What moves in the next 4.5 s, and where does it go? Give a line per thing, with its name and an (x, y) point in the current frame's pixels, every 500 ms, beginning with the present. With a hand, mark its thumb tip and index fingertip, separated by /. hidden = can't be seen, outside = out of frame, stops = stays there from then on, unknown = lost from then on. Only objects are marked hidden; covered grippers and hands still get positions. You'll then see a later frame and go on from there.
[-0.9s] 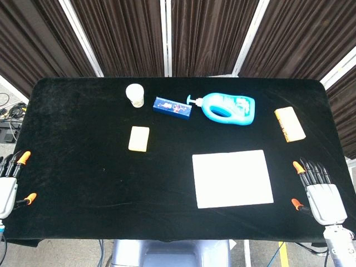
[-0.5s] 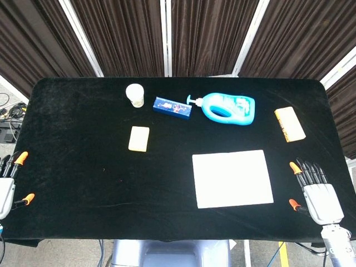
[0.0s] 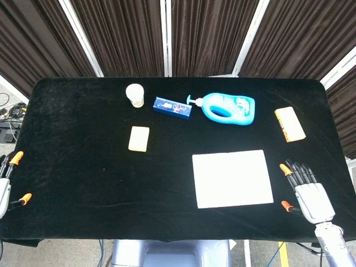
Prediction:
white paper notebook: (233, 179) (233, 179) (233, 179) (233, 179) (233, 179) (232, 179) (233, 177) (239, 166) (249, 155) (260, 156)
right robot hand: (282, 202)/(280, 165) (251, 217)/(240, 182) (237, 216)/(227, 182) (225, 213)/(217, 180) (221, 210)/(214, 177) (218, 208)/(212, 175) (217, 203)/(213, 171) (221, 184)/(218, 161) (239, 170)/(246, 149) (273, 170)/(283, 146)

